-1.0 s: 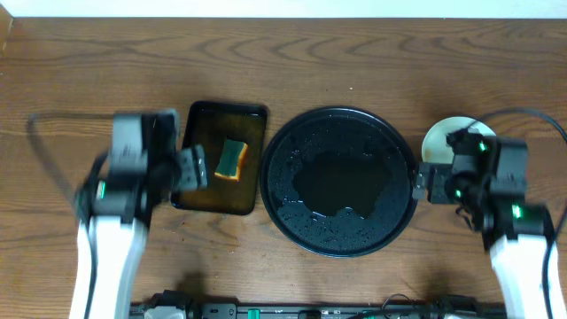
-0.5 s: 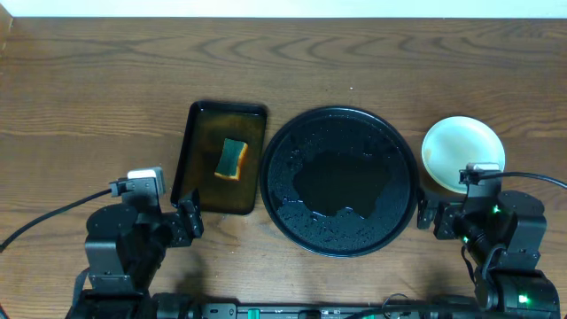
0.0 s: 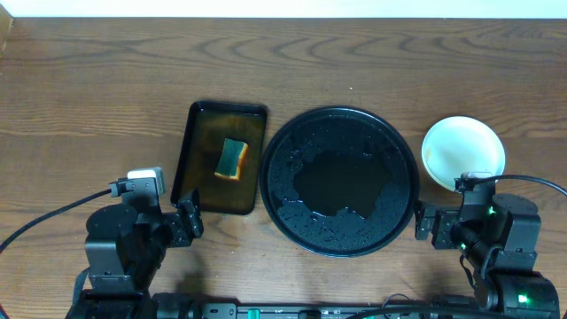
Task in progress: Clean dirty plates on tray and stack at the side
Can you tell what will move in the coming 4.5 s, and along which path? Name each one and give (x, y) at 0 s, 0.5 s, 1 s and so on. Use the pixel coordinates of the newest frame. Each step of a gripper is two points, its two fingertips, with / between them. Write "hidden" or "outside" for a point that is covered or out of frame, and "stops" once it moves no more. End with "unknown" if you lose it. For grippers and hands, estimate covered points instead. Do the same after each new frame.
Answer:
robot's left gripper: (152, 198)/(192, 194) (152, 199)/(192, 194) (152, 199)/(192, 194) (152, 199)/(192, 194) (152, 199)/(192, 194) (153, 196)/(191, 191) (156, 181)/(193, 178) stops
robot's right gripper: (416, 202)/(464, 203) (416, 184)/(469, 177) (408, 185)/(458, 178) stops

